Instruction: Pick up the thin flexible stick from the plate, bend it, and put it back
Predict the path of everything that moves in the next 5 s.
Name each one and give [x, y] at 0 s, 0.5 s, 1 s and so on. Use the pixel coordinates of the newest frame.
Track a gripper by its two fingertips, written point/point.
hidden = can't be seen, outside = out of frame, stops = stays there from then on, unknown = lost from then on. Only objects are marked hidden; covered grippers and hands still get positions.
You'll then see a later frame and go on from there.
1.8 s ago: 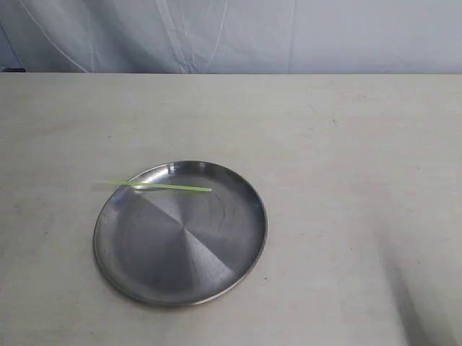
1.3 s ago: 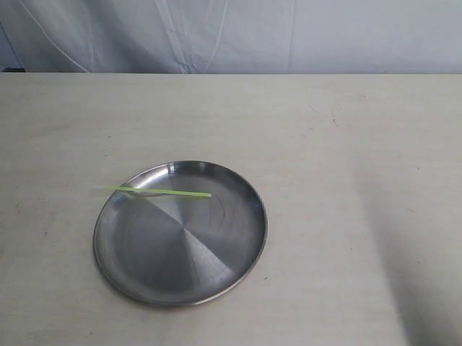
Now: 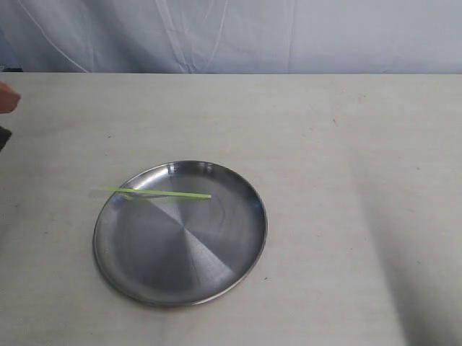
thin green glow stick: [151, 192] [151, 192] [151, 192] [151, 192] [151, 192] [152, 194] [162, 159] [208, 136] [231, 125] [248, 133] [262, 142]
robot's left gripper: [14, 95]/[15, 95] [75, 139]/[81, 163] [85, 149]/[78, 178] [95, 174]/[83, 200] [104, 184]/[94, 209] [102, 191]/[101, 194] [101, 164]/[102, 167] [160, 191]/[161, 192] [220, 155]/[221, 155] [215, 215]/[217, 215] [242, 223]/[243, 224]
robot's right gripper: outside outside outside outside outside outside outside outside outside [346, 91]/[368, 111] [298, 80]/[316, 100]

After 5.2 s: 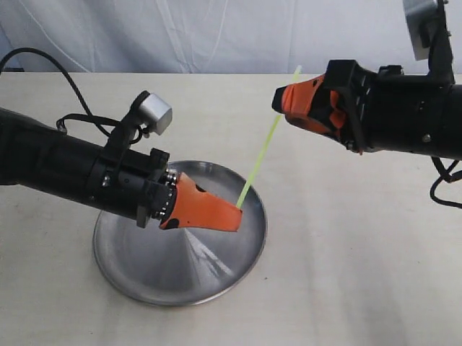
thin green glow stick: [268, 142] [273, 150] [278, 146] [282, 143] [282, 144] [281, 149] [284, 148] [287, 147] [288, 151] [286, 161] [286, 161]
robot's left gripper: [245, 224]/[246, 224] [250, 231]/[251, 232] [252, 226]/[253, 226] [255, 219]/[256, 220] [254, 221]/[256, 221] [254, 224]/[255, 224] [256, 218]/[257, 218] [257, 213]/[259, 213] [258, 210]/[260, 210] [260, 203]/[261, 203] [261, 202]/[262, 202]
robot's right gripper: [277, 94]/[297, 110] [251, 104]/[271, 115] [263, 106]/[264, 107] [270, 111]/[271, 112] [267, 118]/[268, 118] [267, 122]/[269, 122] [271, 121]/[273, 121] [275, 119]/[276, 119] [275, 122]/[276, 122] [272, 140]/[273, 140] [271, 140]/[272, 140]

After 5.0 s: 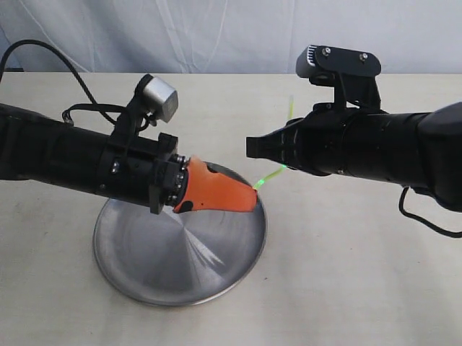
thin green glow stick: [286, 161] [276, 161] [270, 155] [270, 146] [267, 136] [255, 124] [244, 112] [241, 111] [232, 121] [235, 120] [244, 115]
robot's left gripper: [261, 202]/[262, 202] [263, 203]/[264, 204] [255, 185]/[255, 186] [254, 185]/[255, 185] [245, 185]/[247, 186] [239, 157]/[240, 158] [235, 151]/[237, 152] [231, 136]/[233, 137] [227, 119]/[229, 121] [226, 117]/[228, 118] [231, 118]/[233, 119]
robot's right gripper: [271, 140]/[272, 140] [260, 144]/[261, 144] [254, 147]/[255, 147] [256, 129]/[257, 130] [270, 125]/[271, 126] [259, 107]/[260, 108] [253, 108]/[254, 110] [251, 108]/[252, 110] [239, 122]/[240, 123] [241, 122]/[242, 123] [245, 121]/[246, 122]

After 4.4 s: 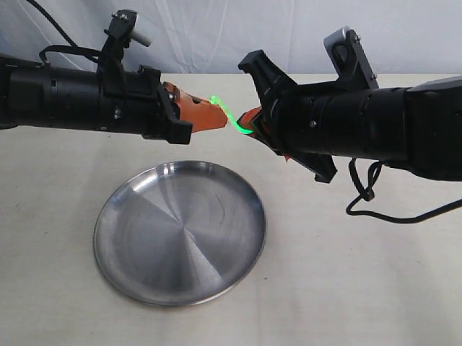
thin green glow stick: [233, 121] [242, 116] [251, 110] [258, 109] [256, 122] [254, 135] [247, 149] [220, 171] [193, 193] [182, 202] [182, 202]
robot's left gripper: [226, 117]/[228, 118] [228, 118]/[230, 119] [237, 120]/[239, 121] [246, 124]/[247, 124] [245, 142]/[253, 143] [184, 185]/[203, 187] [135, 137]/[136, 137] [111, 127]/[111, 127] [98, 104]/[98, 104] [14, 68]/[14, 68] [37, 111]/[37, 111]
robot's right gripper: [240, 122]/[241, 124] [243, 121]/[244, 123] [251, 119]/[252, 120] [260, 102]/[261, 103] [251, 102]/[252, 103] [278, 86]/[279, 87] [255, 124]/[257, 124] [177, 119]/[200, 127] [190, 74]/[190, 74] [331, 140]/[331, 140] [337, 130]/[337, 130]

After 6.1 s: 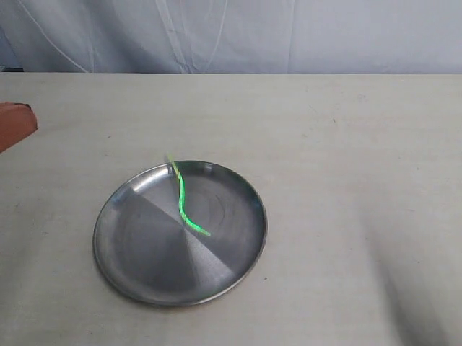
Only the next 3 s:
robot's left gripper: [38, 113]/[38, 113] [38, 113]/[38, 113] [38, 113]/[38, 113] [17, 124]/[18, 125] outside outside outside

